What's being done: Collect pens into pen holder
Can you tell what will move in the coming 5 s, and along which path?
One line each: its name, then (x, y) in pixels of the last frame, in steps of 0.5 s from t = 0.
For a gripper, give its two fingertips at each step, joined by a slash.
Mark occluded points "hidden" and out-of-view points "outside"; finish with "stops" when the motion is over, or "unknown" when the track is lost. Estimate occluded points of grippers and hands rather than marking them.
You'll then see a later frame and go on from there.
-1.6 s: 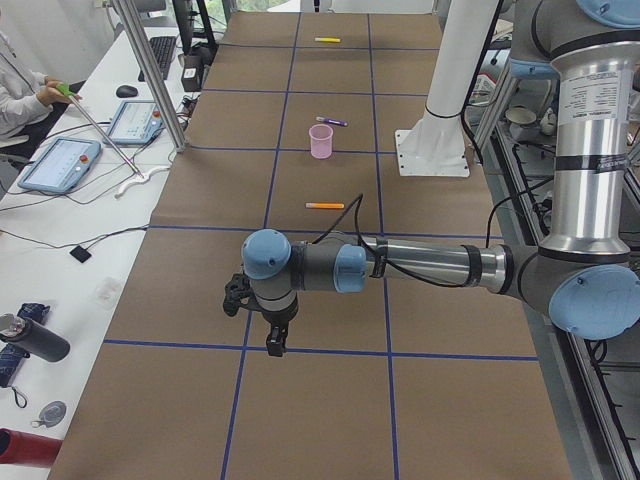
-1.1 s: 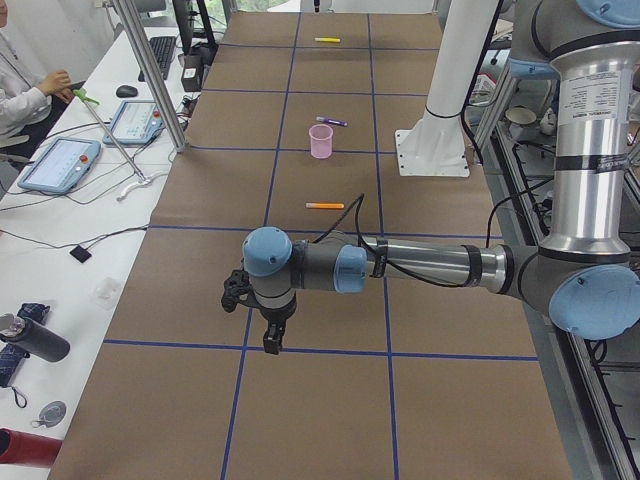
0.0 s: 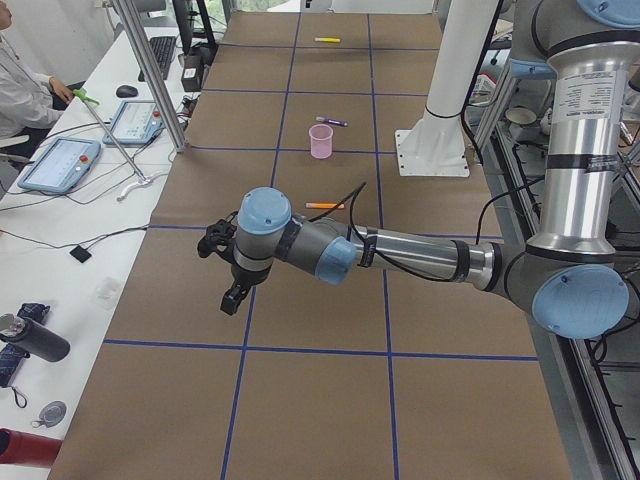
yellow pen: (327, 40) (327, 40) (327, 40) (327, 40) (327, 40) (325, 39) (322, 38) (319, 37) (302, 37) (294, 54) (295, 85)
robot's left gripper: (233, 310)/(254, 281) (230, 306)/(253, 277) (230, 304)/(253, 276) (230, 304)/(253, 276) (229, 304)/(252, 276) (229, 304)/(252, 276) (229, 305)/(253, 277) (227, 302)/(251, 275) (224, 296)/(249, 270) (224, 291)/(250, 266) (225, 288)/(251, 264)
robot's right gripper: (306, 8)/outside (314, 19)/(314, 10) (318, 34)/(320, 25) (321, 38)/(323, 31) (321, 41)/(322, 35) (321, 42)/(321, 38) (319, 42)/(319, 40) (302, 36)/(302, 34) (284, 38)/(284, 37) (272, 62)/(272, 61) (284, 90)/(283, 89)

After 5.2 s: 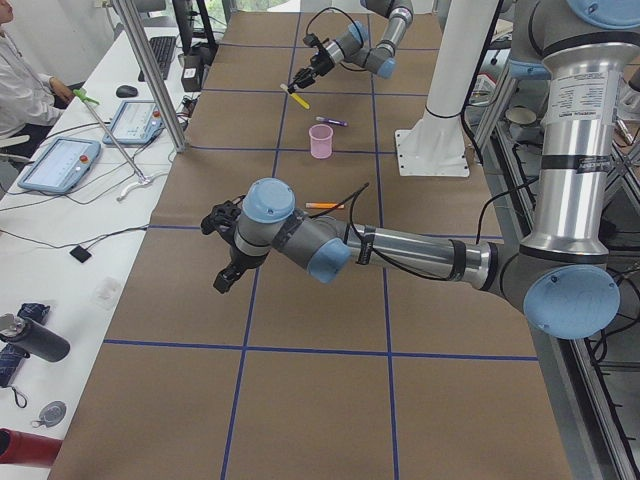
yellow pen: (295, 96) (304, 112) (313, 128) (320, 139) (320, 139) (320, 139) (320, 139) (320, 139) (320, 139) (320, 139) hidden
green pen: hidden hidden hidden hidden (323, 245) (323, 245) (323, 245) (323, 245) (323, 245) (322, 241) (320, 226)
robot's left gripper: (225, 288)/(251, 264) (226, 292)/(251, 268) (226, 293)/(252, 268) (226, 285)/(249, 260) (238, 251)/(256, 226) (267, 242)/(276, 218) (292, 247)/(297, 225) (300, 251)/(303, 236) (304, 254)/(307, 243) (309, 253)/(311, 242) (310, 249)/(311, 245)
robot's right gripper: (290, 96)/(289, 95) (305, 109)/(304, 108) (310, 116)/(308, 110) (306, 113)/(301, 103) (285, 103)/(282, 93) (272, 74)/(273, 65) (271, 47)/(271, 38) stops

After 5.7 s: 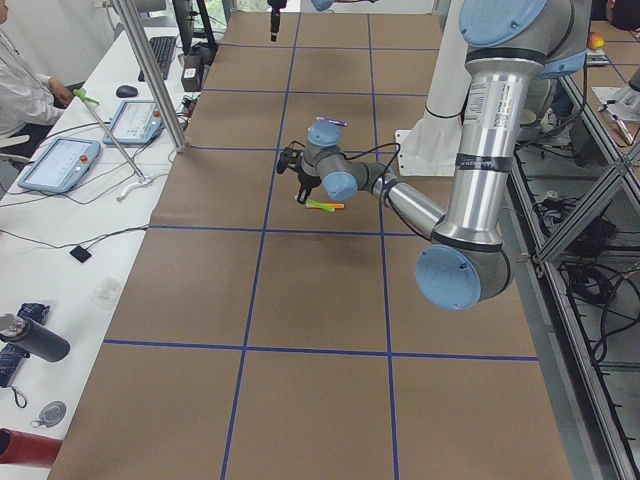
green pen: (316, 204) (314, 150) (319, 123) (322, 116) (320, 118) (320, 128) (321, 141) stops
robot's left gripper: (301, 202)/(303, 198) (294, 143)/(297, 140) (310, 108)/(313, 105) (310, 106)/(312, 103) (307, 107)/(309, 104) (306, 109)/(309, 105) (304, 111)/(313, 99) (301, 114)/(311, 101) (288, 143)/(300, 126) (273, 161)/(288, 144) (273, 158)/(289, 142)
robot's right gripper: (272, 43)/(272, 34) (273, 43)/(272, 34) (272, 43)/(272, 34) (272, 43)/(272, 34) (272, 43)/(272, 34) (272, 43)/(272, 34) (273, 44)/(272, 35) (278, 54)/(282, 45) (291, 70)/(297, 61) (306, 93)/(312, 83) (319, 112)/(326, 100)

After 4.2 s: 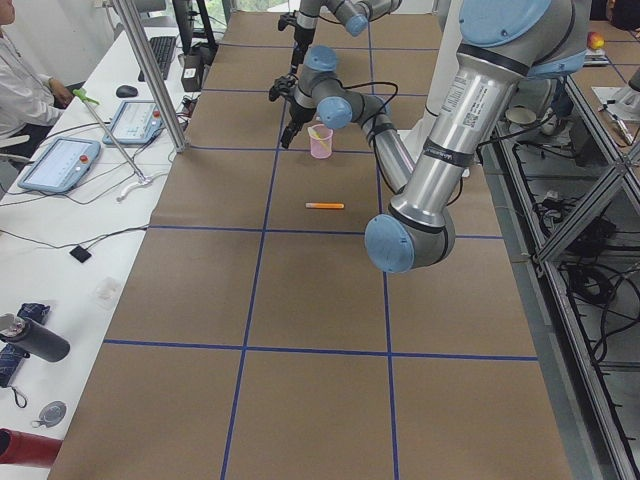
robot's left gripper: (278, 154)/(292, 137) (272, 161)/(288, 144) (273, 157)/(289, 140) (274, 154)/(290, 137) (275, 154)/(291, 137) (275, 156)/(291, 139) (275, 160)/(290, 143) (272, 167)/(287, 149) stops
robot's right gripper: (297, 81)/(303, 71) (313, 102)/(319, 91) (323, 118)/(330, 107) (327, 123)/(330, 116) (328, 121)/(330, 119) (321, 114)/(322, 112) (301, 102)/(302, 100) (293, 98)/(294, 96) (299, 108)/(300, 106) (305, 114)/(307, 112) (305, 114)/(310, 105)

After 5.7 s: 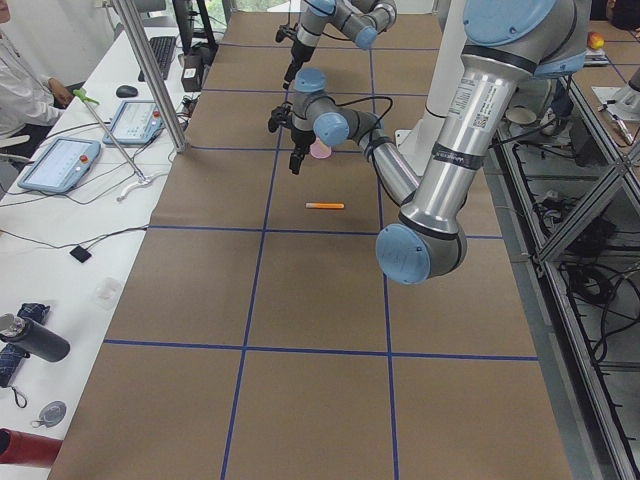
orange pen: (325, 206) (325, 206) (325, 206) (325, 206) (325, 206) (325, 206) (325, 206) (324, 196) (323, 173) (319, 152) (314, 131)
robot's left gripper: (295, 173)/(305, 154) (311, 184)/(317, 167) (317, 193)/(322, 176) (314, 200)/(318, 184) (313, 204)/(316, 194) (313, 208)/(315, 199) (313, 210)/(315, 202) (314, 207)/(315, 204) (311, 180)/(312, 176) (306, 132)/(308, 129) (297, 104)/(300, 101)
robot's right gripper: (285, 91)/(291, 81) (275, 58)/(279, 48) (275, 39)/(276, 30) (277, 33)/(277, 24) stops

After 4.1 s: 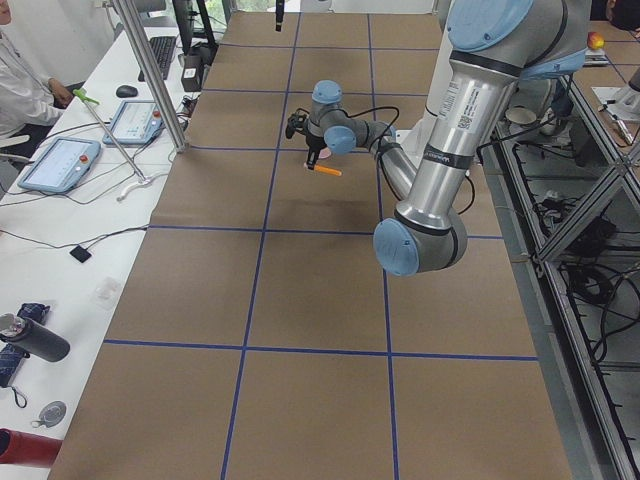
orange pen: (323, 169) (318, 148) (313, 127) (311, 115) (316, 127) (321, 137) stops
robot's left gripper: (311, 171)/(312, 167) (303, 127)/(305, 123) (298, 103)/(301, 100) (303, 110)/(306, 106) (307, 111)/(310, 108) (302, 119)/(319, 102) (289, 153)/(305, 136) (262, 210)/(280, 192) (247, 265)/(267, 244) (240, 321)/(263, 294) (276, 373)/(293, 339)
robot's right gripper: (277, 32)/(277, 24) (278, 33)/(278, 24) (277, 32)/(277, 23) (276, 31)/(277, 22) (276, 31)/(277, 22) (276, 30)/(276, 21) (273, 20)/(272, 11) (284, 7)/outside (309, 8)/outside (321, 11)/(320, 1) (322, 10)/(321, 1)

